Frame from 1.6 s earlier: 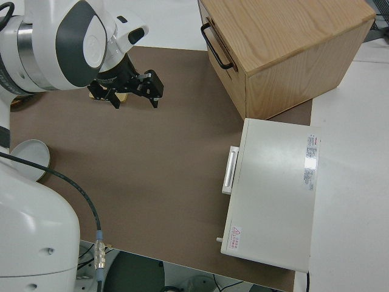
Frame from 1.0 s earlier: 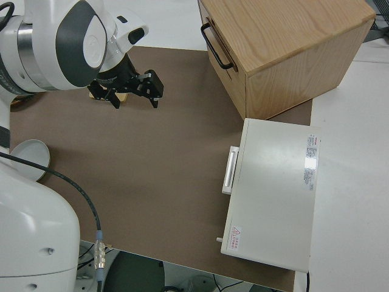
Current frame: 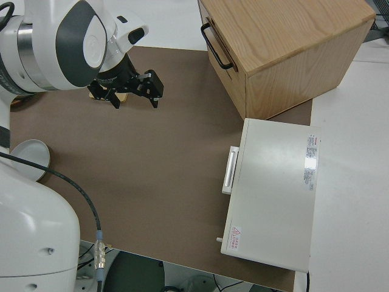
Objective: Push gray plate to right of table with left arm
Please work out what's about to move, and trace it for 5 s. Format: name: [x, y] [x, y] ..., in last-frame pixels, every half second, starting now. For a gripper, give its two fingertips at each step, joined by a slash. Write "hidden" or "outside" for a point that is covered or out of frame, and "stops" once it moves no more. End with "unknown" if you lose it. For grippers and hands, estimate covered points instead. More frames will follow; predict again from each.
gray plate: [29, 162] [29, 162] [29, 162] [29, 162] [29, 162] [29, 162] [29, 162] [31, 162] [33, 162] [33, 162] [37, 164]
left gripper: outside outside outside outside [13, 151]/[9, 167] [17, 153]/[12, 165] [22, 156]/[18, 163] [21, 155]/[18, 161] [19, 155]/[18, 159] [19, 155]/[18, 159] [23, 156]/[21, 161]

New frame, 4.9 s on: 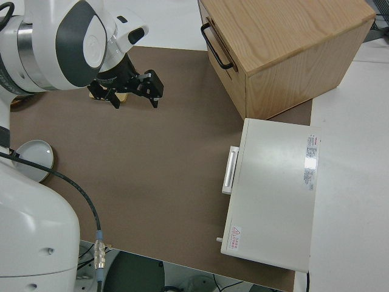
gray plate: [33, 162] [49, 168] [64, 173] [84, 176] [107, 178] [129, 180] [138, 180] [142, 180] [146, 179] stops
left gripper: [19, 155]/[18, 159] [33, 161]/[32, 166] [47, 168]/[46, 173] [66, 172]/[65, 178] [88, 174]/[87, 180] [110, 177]/[109, 183] [119, 178]/[118, 184] [125, 178]/[123, 185] [120, 173]/[122, 178] [99, 161]/[112, 161] [79, 149]/[102, 143]

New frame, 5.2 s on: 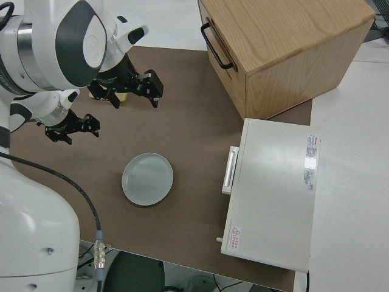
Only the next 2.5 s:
left gripper: [70, 144]/[98, 136] [32, 119]/[57, 114] [9, 105]/[32, 101] outside outside outside

